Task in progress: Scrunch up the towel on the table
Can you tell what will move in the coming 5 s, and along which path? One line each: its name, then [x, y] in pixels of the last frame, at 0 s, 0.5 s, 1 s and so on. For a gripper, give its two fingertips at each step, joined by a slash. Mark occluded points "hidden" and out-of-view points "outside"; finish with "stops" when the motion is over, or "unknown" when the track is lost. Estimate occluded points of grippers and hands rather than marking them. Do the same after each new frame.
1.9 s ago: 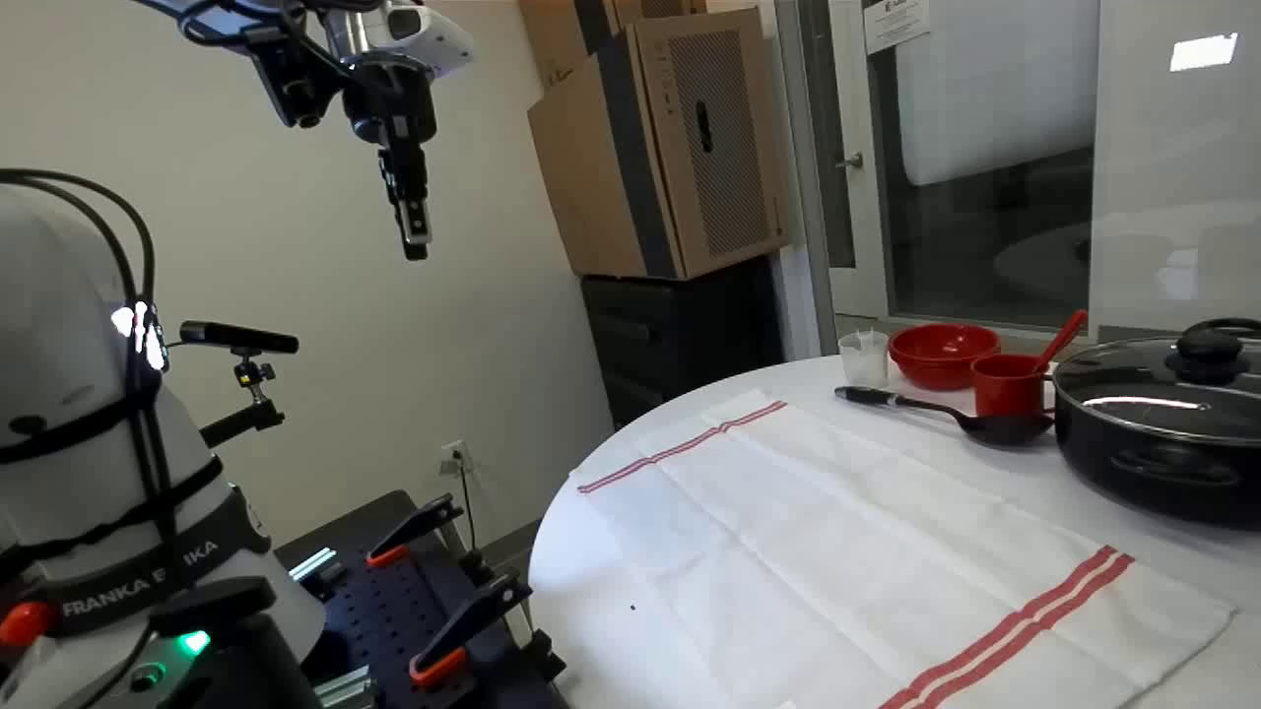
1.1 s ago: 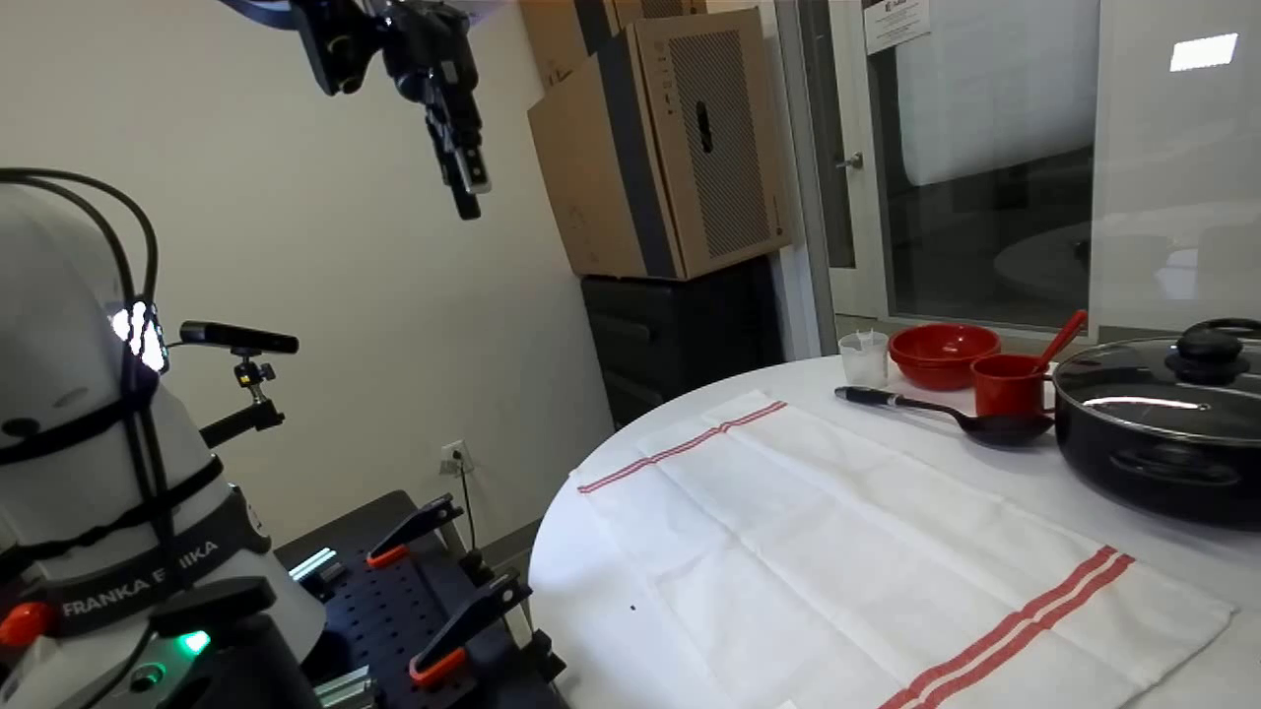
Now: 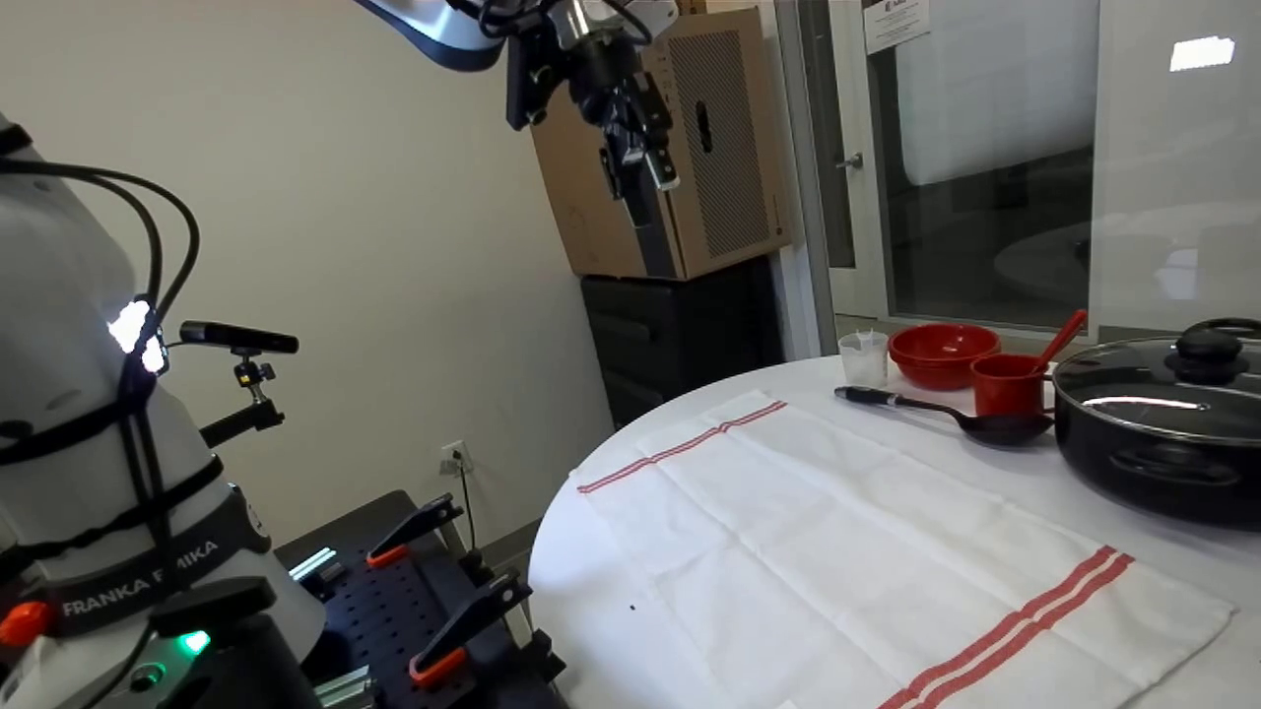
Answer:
gripper: [674, 187]/[649, 223] [660, 215]/[625, 252] [732, 217]/[681, 251] [798, 303]/[743, 327] [826, 372]/[774, 399] [856, 402]/[801, 429] [818, 417]/[758, 433] [762, 475]/[703, 471] [777, 429]/[721, 426] [786, 397]/[733, 399] [796, 410]/[745, 412]

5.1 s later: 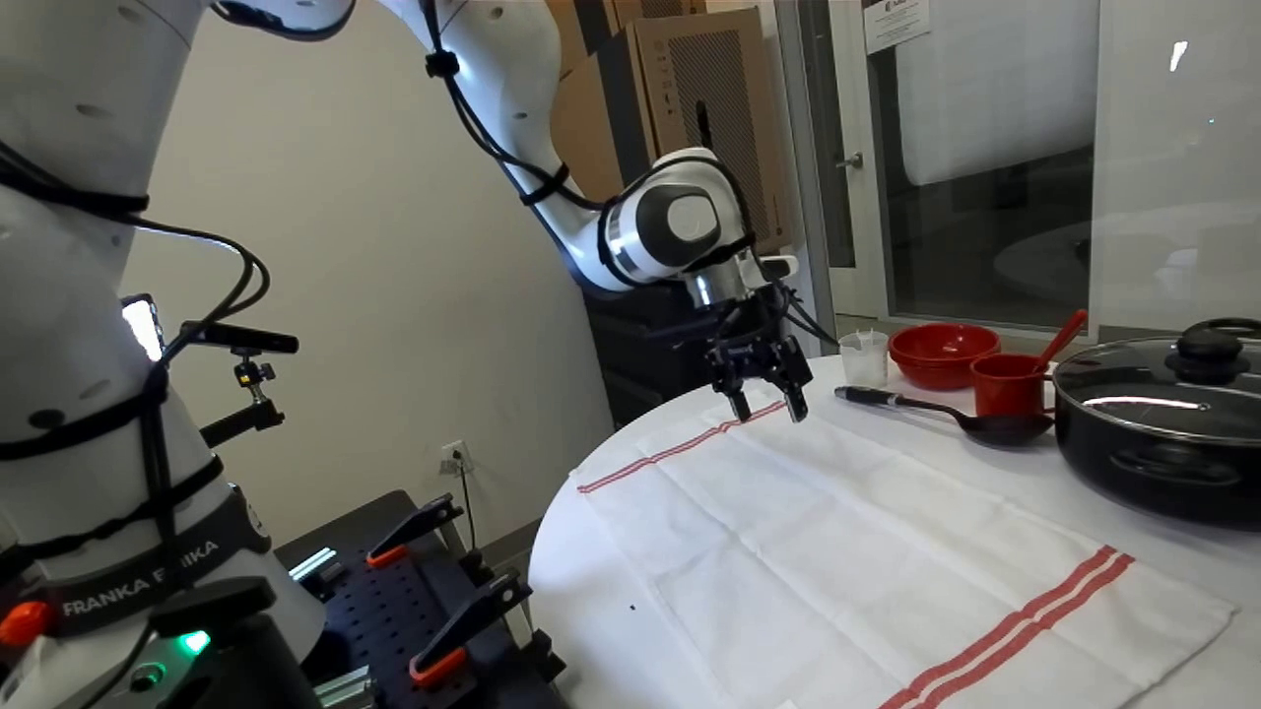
white towel with red stripes: [863, 557] [863, 557] [863, 557] [863, 557] [863, 557] [849, 552] [816, 542] [762, 515] [712, 447] [694, 399] [697, 411]
gripper: [798, 418]/[747, 418] [817, 463]/[763, 458] [810, 478]/[757, 473] [810, 500]/[754, 492] [810, 519]/[772, 513] [786, 497]/[783, 496] [757, 443]/[756, 443] [711, 368]/[711, 368] [669, 262]/[669, 262] [660, 237]/[660, 237] [677, 254]/[677, 254]

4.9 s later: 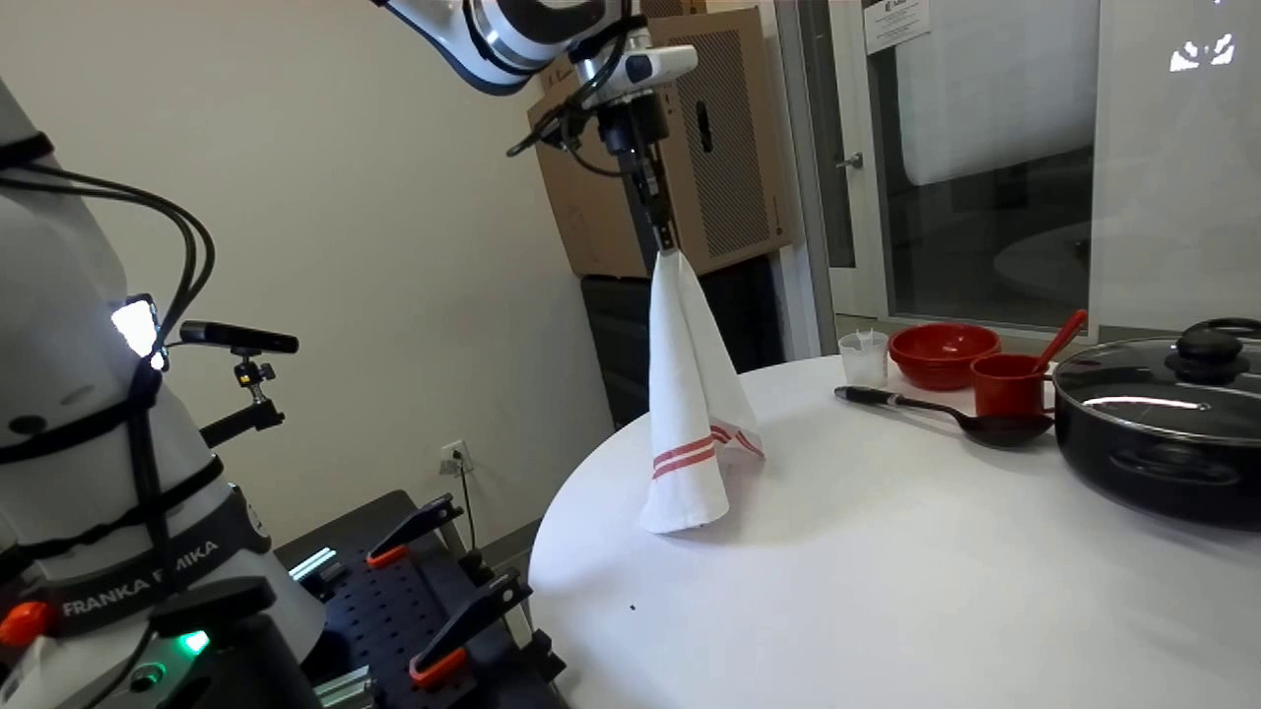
white towel with red stripes: [694, 408] [719, 435] [724, 449] [727, 461] [726, 474] [723, 480] stops
gripper: [673, 251]/[672, 251] [716, 284]/[717, 284] [742, 345]/[743, 345] [748, 357]/[748, 357] [693, 419]/[693, 419] [658, 444]/[659, 444] [672, 470]/[673, 470] [683, 500]/[684, 500] [671, 496]/[695, 502] [660, 492]/[692, 498] [652, 490]/[695, 498]

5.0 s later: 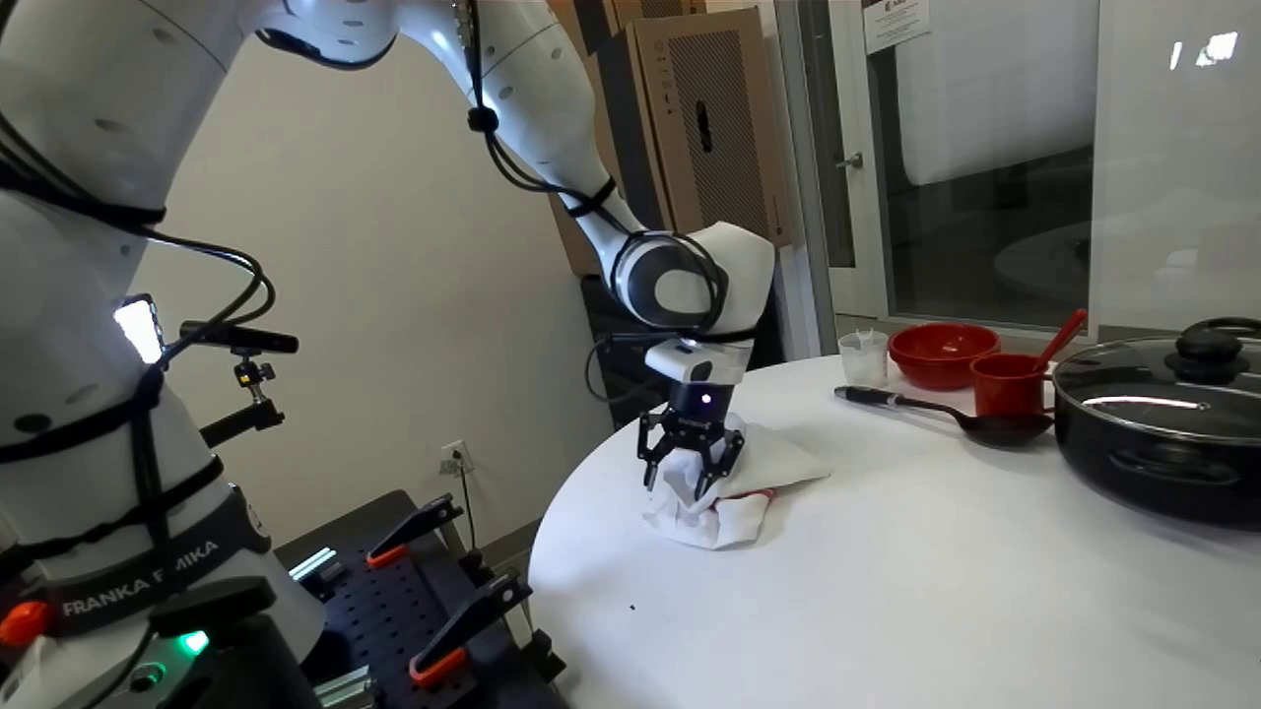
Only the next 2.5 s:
gripper: [652, 490]/[695, 498] [628, 485]/[689, 493] [609, 477]/[670, 481] [623, 477]/[683, 457] [610, 442]/[665, 412] [595, 423]/[651, 397]

